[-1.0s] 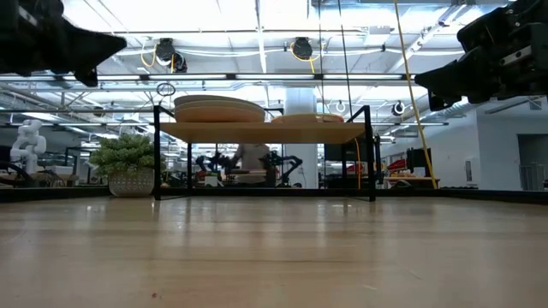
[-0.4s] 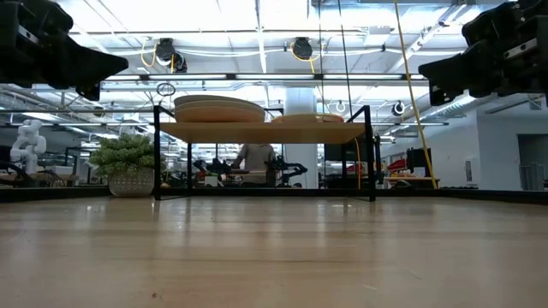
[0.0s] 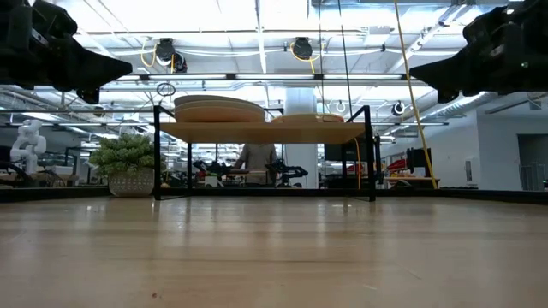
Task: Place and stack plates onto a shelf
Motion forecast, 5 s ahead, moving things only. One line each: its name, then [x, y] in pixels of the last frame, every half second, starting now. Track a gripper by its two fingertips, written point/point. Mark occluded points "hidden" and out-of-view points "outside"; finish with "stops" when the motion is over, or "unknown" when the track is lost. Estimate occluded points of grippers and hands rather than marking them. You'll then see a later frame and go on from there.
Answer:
robot's right gripper: [412, 79]/[412, 79] [422, 83]/[422, 83] [430, 78]/[430, 78] stops

